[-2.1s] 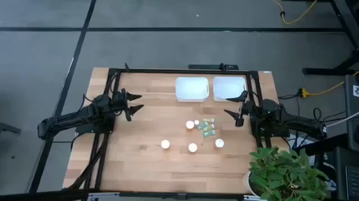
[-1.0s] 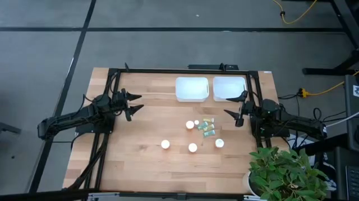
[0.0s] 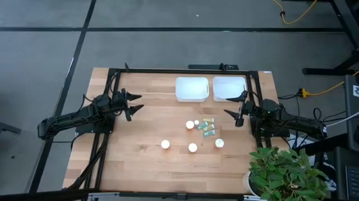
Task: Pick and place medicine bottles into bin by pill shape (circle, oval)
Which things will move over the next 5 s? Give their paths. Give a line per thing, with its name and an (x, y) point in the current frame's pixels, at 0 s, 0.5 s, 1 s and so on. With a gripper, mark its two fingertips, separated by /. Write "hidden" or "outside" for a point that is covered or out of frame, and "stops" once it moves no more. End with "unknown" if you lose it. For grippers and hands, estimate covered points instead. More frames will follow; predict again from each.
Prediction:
orange pill bottle with white cap: (165, 145) (165, 145) (165, 145) (165, 145) (165, 145) (165, 145) (166, 144) (167, 144) (168, 143) (175, 125) (182, 106)
robot's left gripper: (142, 97)/(144, 105) (142, 97)/(144, 105) (141, 95)/(143, 101) (140, 93)/(143, 98) (139, 89)/(140, 96) (157, 113)/(155, 123) (158, 136)/(155, 145) (169, 140)/(168, 150) (171, 139)/(170, 148) (188, 115)/(189, 122) (185, 84)/(188, 89)
robot's right gripper: (224, 110)/(226, 99) (228, 104)/(227, 98) (228, 102)/(226, 100) (229, 100)/(227, 99) (229, 98)/(227, 97) (229, 98)/(227, 97) (228, 101)/(226, 100) (228, 107)/(225, 104) (228, 107)/(225, 105) (228, 107)/(225, 105) (228, 103)/(226, 101)

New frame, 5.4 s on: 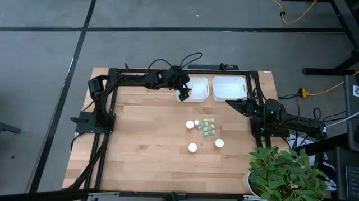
orange pill bottle with white cap: (190, 126) (190, 126) (190, 126) (190, 126) (191, 126) (191, 124) (192, 112) (197, 89) (196, 92) stops
robot's left gripper: (189, 83)/(192, 90) (188, 82)/(191, 89) (186, 109)/(185, 117) (184, 121)/(182, 129) (191, 123)/(189, 131) (193, 123)/(193, 131) (193, 102)/(194, 109) (201, 83)/(202, 89) (201, 86)/(201, 92) stops

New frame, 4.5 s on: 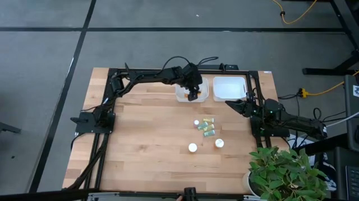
robot's left gripper: (200, 86)/(201, 92) (199, 85)/(200, 92) (199, 85)/(200, 92) (198, 84)/(200, 92) (200, 84)/(202, 92) (199, 91)/(200, 100) (178, 117)/(178, 125) (156, 124)/(155, 133) (173, 133)/(172, 142) (180, 139)/(180, 148) (190, 143)/(189, 152)

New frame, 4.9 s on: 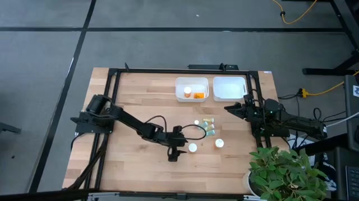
orange pill bottle with white cap: (192, 148) (194, 146) (197, 135) (187, 99) (183, 82) (182, 80) (183, 84) stops
robot's left gripper: (188, 143)/(187, 153) (197, 142)/(196, 151) (199, 132)/(200, 139) (189, 83)/(192, 88) (183, 79)/(186, 84) (183, 77)/(186, 82) (184, 81)/(186, 86) (184, 80)/(187, 87) (195, 88)/(196, 96) (198, 111)/(198, 120) (197, 126)/(198, 135)

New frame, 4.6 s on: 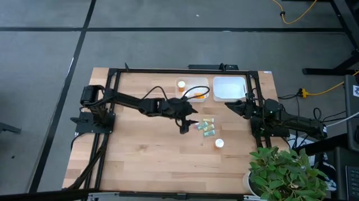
robot's left gripper: (198, 113)/(199, 122) (197, 128)/(198, 137) (195, 133)/(196, 142) (194, 139)/(193, 149) (192, 138)/(192, 147) (192, 135)/(192, 145) (192, 135)/(192, 145) (192, 135)/(192, 145) (192, 135)/(192, 145) (192, 135)/(192, 145) (192, 139)/(191, 148)
robot's right gripper: (227, 106)/(225, 104) (227, 111)/(224, 107) (229, 115)/(225, 112) (238, 107)/(230, 106) (232, 119)/(231, 114) (227, 130)/(234, 125) (217, 142)/(224, 136) (215, 145)/(223, 139) (215, 146)/(222, 140) (217, 147)/(223, 142) (215, 144)/(219, 138)

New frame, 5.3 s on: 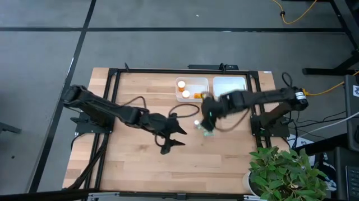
orange pill bottle with white cap: (205, 97) (199, 87) (196, 81) (195, 83) hidden (196, 85) stops
small vial with white cap: (196, 123) (196, 123) (196, 123) (196, 123) (196, 123) (196, 123) (196, 123) (196, 123) (196, 123) (196, 123) (207, 101)
robot's left gripper: (187, 134)/(185, 144) (175, 121)/(175, 131) (174, 120)/(174, 129) stops
robot's right gripper: (206, 118)/(211, 112) (192, 91)/(197, 87) (194, 89)/(199, 86) (195, 88)/(201, 84) (197, 87)/(202, 82) (207, 98)/(211, 91) (205, 118)/(207, 110) (200, 127)/(202, 119) (196, 126)/(198, 118) (195, 125)/(196, 119) (199, 113)/(200, 109)

